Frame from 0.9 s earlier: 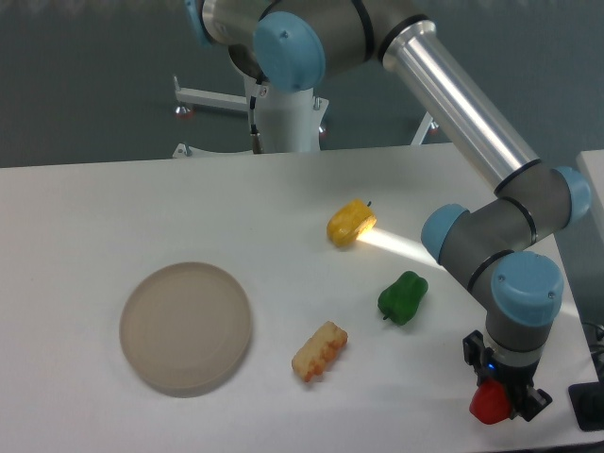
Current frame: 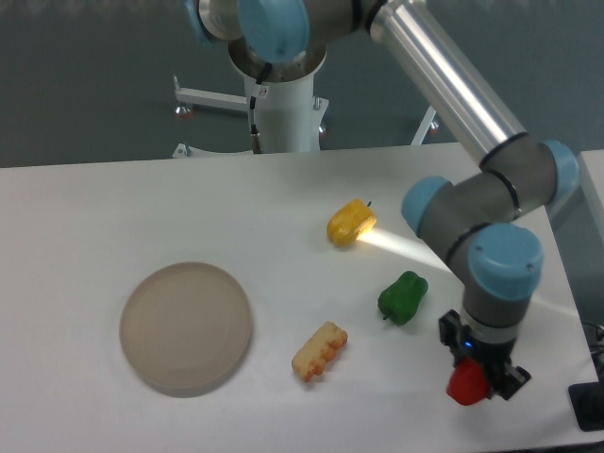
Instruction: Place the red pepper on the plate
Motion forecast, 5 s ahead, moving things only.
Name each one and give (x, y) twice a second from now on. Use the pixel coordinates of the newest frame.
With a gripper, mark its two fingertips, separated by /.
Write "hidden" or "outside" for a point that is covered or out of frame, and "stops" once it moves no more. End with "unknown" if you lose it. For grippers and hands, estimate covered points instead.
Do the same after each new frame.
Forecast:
red pepper: (469, 382) (370, 340) (271, 301) (238, 305) (205, 310) (186, 313) stops
gripper: (490, 391)/(463, 367) (395, 351)/(369, 330) (292, 304)/(267, 287) (240, 297)/(215, 282) (208, 310)/(183, 296) (203, 313)/(179, 298) (203, 314)/(180, 299) (203, 316)/(179, 301) (204, 317)/(178, 301) (209, 320)/(168, 294) (224, 299)/(182, 269)

